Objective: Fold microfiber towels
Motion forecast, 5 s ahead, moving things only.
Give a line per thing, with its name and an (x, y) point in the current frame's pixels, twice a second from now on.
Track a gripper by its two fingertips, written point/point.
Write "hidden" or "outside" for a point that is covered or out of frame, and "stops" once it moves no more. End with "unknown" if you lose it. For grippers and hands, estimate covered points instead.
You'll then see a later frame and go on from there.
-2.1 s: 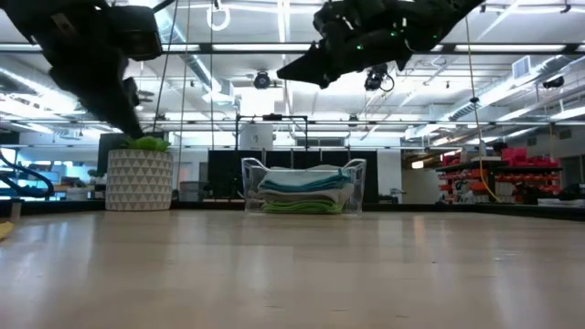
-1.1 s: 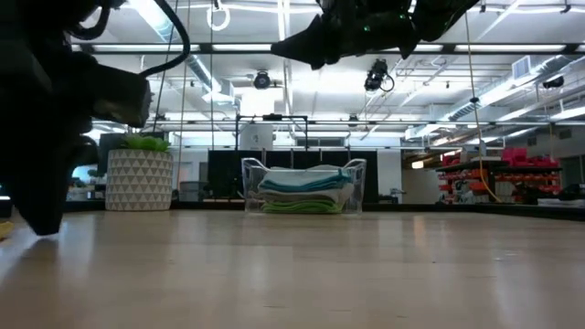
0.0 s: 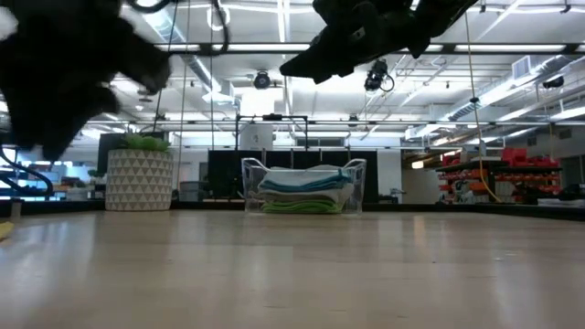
yellow microfiber towel: (2, 230) (32, 210) (63, 190) (111, 163) (234, 110) (211, 135) (241, 126) (234, 129) (226, 143) (220, 154) (222, 154)
robot's left gripper: (47, 160)/(21, 149) outside outside (147, 92)/(146, 92) (213, 28)/(212, 27) (228, 49)/(228, 49) (226, 21)/(225, 21) (222, 11)/(222, 11) (218, 23)/(218, 23) (211, 61)/(211, 61) (220, 54)/(220, 54)
robot's right gripper: (282, 68)/(282, 68) (282, 65)/(282, 65) (284, 68)/(284, 68) (323, 93)/(323, 93) (334, 98)/(325, 104) (331, 100)/(304, 102) (338, 95)/(310, 98) (344, 90)/(312, 96) (345, 90)/(312, 96) stops

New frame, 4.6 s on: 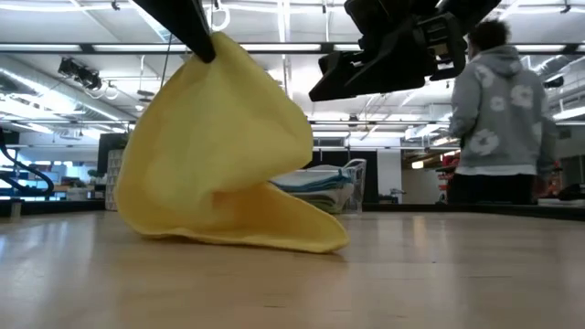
yellow microfiber towel: (219, 155) (222, 154) (226, 153) (231, 152) (237, 153) (245, 146) (297, 174) (309, 182) stops
robot's left gripper: (212, 59)/(212, 59) (221, 54)/(220, 54) (221, 54)/(220, 54) (227, 49)/(227, 49) (232, 48)/(231, 48) (226, 46)/(225, 46) (206, 66)/(201, 66) (194, 114)/(193, 114) (224, 157)/(222, 157) (238, 120)/(238, 118) (255, 130)/(254, 114)
robot's right gripper: (347, 87)/(312, 95) (348, 88)/(313, 96) (348, 88)/(313, 95) (342, 97)/(302, 107) (349, 111)/(306, 118) (320, 111)/(318, 112) (333, 72)/(333, 72) (335, 75)/(334, 75) (340, 68)/(339, 68) (341, 65)/(340, 65) (341, 60)/(340, 61)

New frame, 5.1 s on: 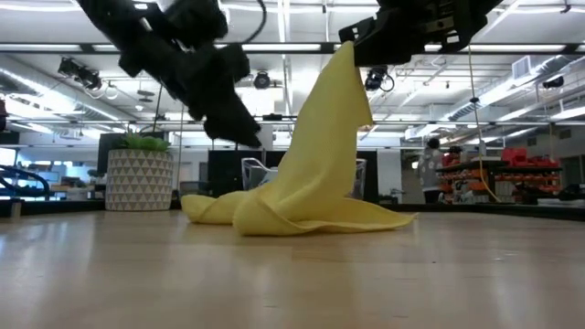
yellow microfiber towel: (311, 178) (311, 175) (311, 175) (301, 167) (297, 158) (321, 150) (344, 142) (356, 134) (351, 130) (349, 128) (302, 97)
robot's left gripper: (259, 144)/(258, 128) (291, 148)/(282, 127) (299, 155)/(291, 138) (296, 129)/(295, 127) (281, 92)/(281, 92) (271, 55)/(270, 55) (256, 7)/(254, 4) (258, 37)/(258, 37) (287, 77)/(288, 74) (304, 79)/(299, 75) (273, 25)/(273, 25)
robot's right gripper: (340, 59)/(340, 59) (338, 54)/(338, 54) (339, 53)/(338, 53) (340, 55)/(339, 55) (338, 66)/(338, 66) (347, 48)/(346, 48) (347, 18)/(347, 18) (347, 12)/(347, 12) outside outside (353, 10)/(352, 10)

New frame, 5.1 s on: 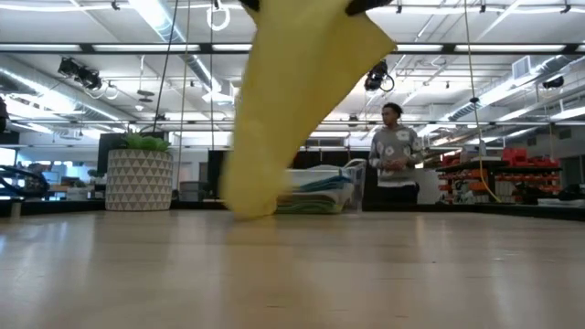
yellow microfiber towel: (291, 90) (275, 124) (322, 162) (323, 202) (324, 242) (380, 235) (402, 232) stops
robot's left gripper: (263, 9)/(263, 8) (228, 5)/(227, 4) (252, 67)/(250, 61) (202, 46)/(184, 15) (210, 172)/(209, 172) (179, 203)/(179, 203) (173, 203)/(171, 204) (97, 195)/(94, 194) (135, 209)/(100, 209) (194, 204)/(189, 205) (198, 215)/(197, 215)
robot's right gripper: (349, 12)/(349, 12) (345, 53)/(345, 53) (473, 124)/(463, 127) (555, 76)/(514, 104) (395, 180)/(395, 181) (460, 241)/(460, 241) (443, 130)/(443, 130) (419, 105)/(419, 106) (386, 97)/(386, 98) (362, 73)/(362, 73) (469, 29)/(448, 61)

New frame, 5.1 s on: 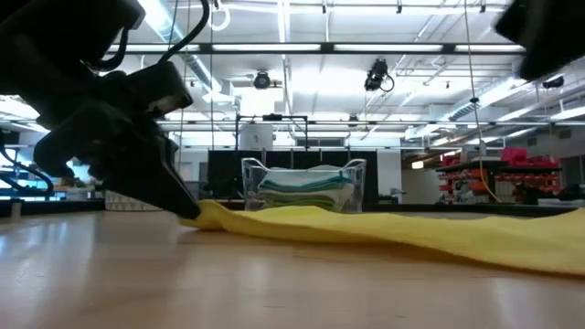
yellow microfiber towel: (402, 233) (402, 234) (393, 230) (384, 225) (375, 221) (378, 217) (383, 173) (336, 123) (305, 166) (302, 207) (309, 224)
robot's left gripper: (197, 215)/(196, 216) (195, 226)/(191, 226) (203, 226)/(203, 227) (129, 131)/(119, 132) (84, 197)/(25, 180) (91, 251)/(39, 271) (116, 186)/(115, 186) outside (155, 37)/(155, 37) (183, 161)/(183, 161) (188, 127)/(189, 126)
robot's right gripper: (564, 30)/(509, 76) outside outside outside outside outside outside outside (438, 41)/(438, 41) (419, 162)/(420, 162) (409, 140)/(418, 145)

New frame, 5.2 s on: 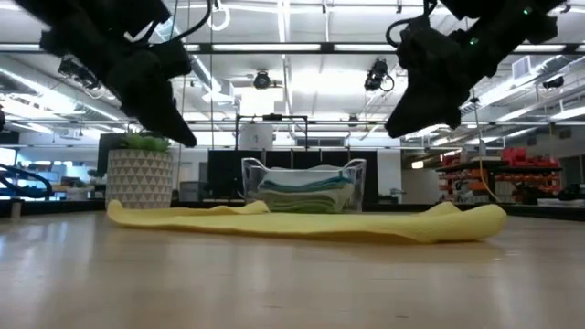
yellow microfiber towel: (309, 224) (329, 227) (361, 232) (352, 231) (317, 227) (299, 226) stops
robot's left gripper: (193, 144)/(193, 141) (187, 188)/(187, 188) (237, 154)/(235, 150) (266, 204)/(269, 216) (237, 216)/(237, 217) (198, 219)/(199, 219) (187, 210)/(188, 210) (158, 203)/(168, 205) (138, 157)/(100, 144) (82, 208)/(5, 205) (111, 155)/(107, 154)
robot's right gripper: (389, 129)/(393, 136) (376, 214)/(376, 214) (483, 230)/(483, 230) (477, 213)/(476, 214) (478, 217)/(477, 217) (517, 239)/(516, 239) (514, 168)/(514, 168) (495, 155)/(494, 155) (490, 144)/(478, 150) (473, 131)/(461, 139) (463, 83)/(446, 99)

